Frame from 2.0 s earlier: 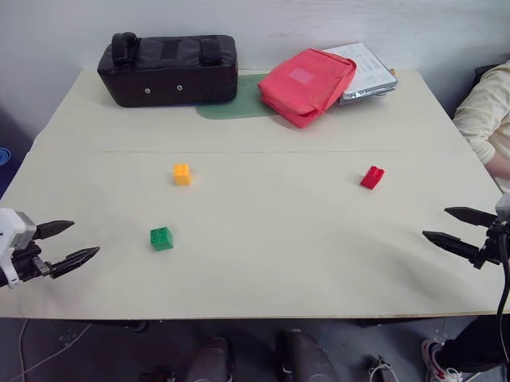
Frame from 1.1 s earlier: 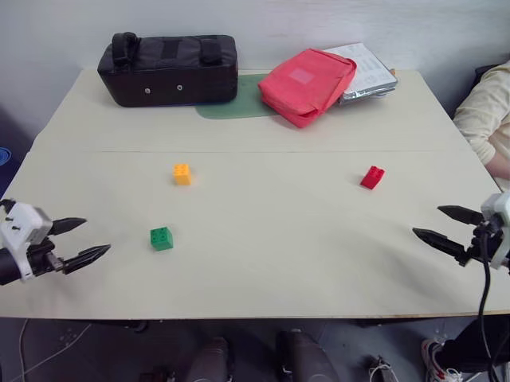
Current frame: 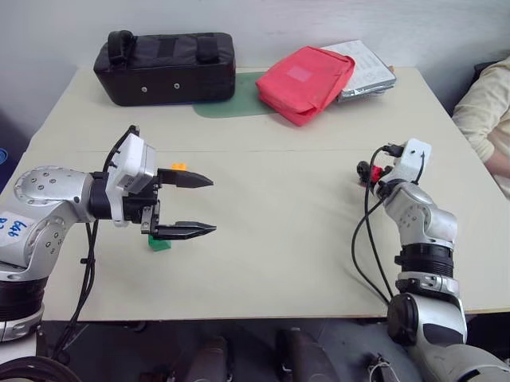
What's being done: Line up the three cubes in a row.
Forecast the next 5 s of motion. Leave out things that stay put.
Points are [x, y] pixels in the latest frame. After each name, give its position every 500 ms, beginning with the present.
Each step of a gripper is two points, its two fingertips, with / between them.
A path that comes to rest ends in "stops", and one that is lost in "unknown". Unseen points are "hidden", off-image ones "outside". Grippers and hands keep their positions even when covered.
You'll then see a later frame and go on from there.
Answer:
red cube: [371, 176] [357, 205] [342, 234] [327, 256] [326, 265] [327, 269] [329, 270] [329, 270] [325, 268] [327, 269] [331, 270]
green cube: [159, 240] [160, 239] [161, 238] [162, 238] [162, 238] [163, 237] [167, 235] [166, 235] [161, 237] [175, 239] [211, 246]
yellow cube: [179, 174] [180, 173] [181, 173] [182, 173] [182, 172] [184, 172] [188, 171] [187, 171] [182, 172] [184, 172] [190, 171]
left gripper: [214, 184]/[217, 228] [221, 200]/[218, 246] [228, 216]/[219, 265] [229, 229]/[216, 280] [229, 229]/[217, 280] [190, 238]/[187, 282] [93, 256]/[114, 286] [120, 224]/[137, 256] [167, 219]/[174, 249] [185, 228]/[188, 251] [222, 238]/[222, 258]
right gripper: [379, 171]/[360, 166] [353, 200]/[343, 205] [327, 229]/[326, 243] [307, 249]/[311, 270] [306, 255]/[311, 281] [312, 240]/[320, 280] [326, 202]/[334, 247] [317, 200]/[327, 248] [306, 203]/[316, 255] [306, 211]/[317, 263] [312, 230]/[324, 282]

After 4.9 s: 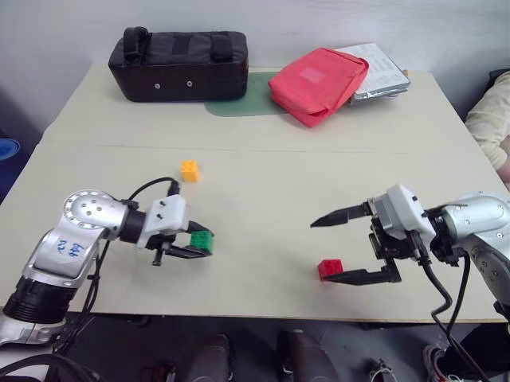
green cube: [202, 242] [247, 260] [249, 266] [252, 265] [256, 264] stops
yellow cube: [190, 171] [191, 170] [191, 170] [191, 170] [191, 170] [188, 171] [188, 171] [189, 171] [190, 170] [192, 170] [189, 202]
left gripper: [214, 234]/[213, 254] [257, 255]/[257, 275] [257, 259]/[259, 279] [258, 255]/[260, 283] [260, 251]/[260, 286] [222, 236]/[228, 271] [161, 208]/[183, 233] [167, 177]/[190, 182] [186, 165]/[209, 171] [189, 163]/[206, 169] [198, 197]/[203, 209]
right gripper: [310, 226]/[323, 278] [319, 247]/[331, 300] [321, 243]/[330, 294] [320, 241]/[329, 291] [320, 239]/[327, 288] [316, 227]/[322, 275] [310, 203]/[313, 249] [308, 189]/[307, 233] [308, 186]/[303, 230] [308, 184]/[302, 228] [311, 198]/[309, 243]

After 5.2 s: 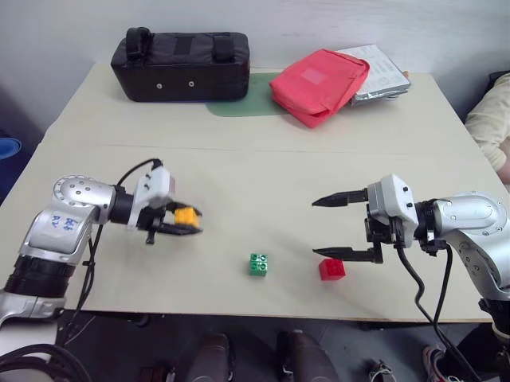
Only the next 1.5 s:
yellow cube: [186, 218] [191, 249] [195, 258] [198, 262]
left gripper: [202, 214]/[202, 230] [208, 247]/[204, 265] [213, 255]/[207, 275] [217, 255]/[210, 279]
right gripper: [312, 205]/[312, 251] [309, 224]/[314, 272] [310, 230]/[315, 278] [310, 229]/[315, 277]

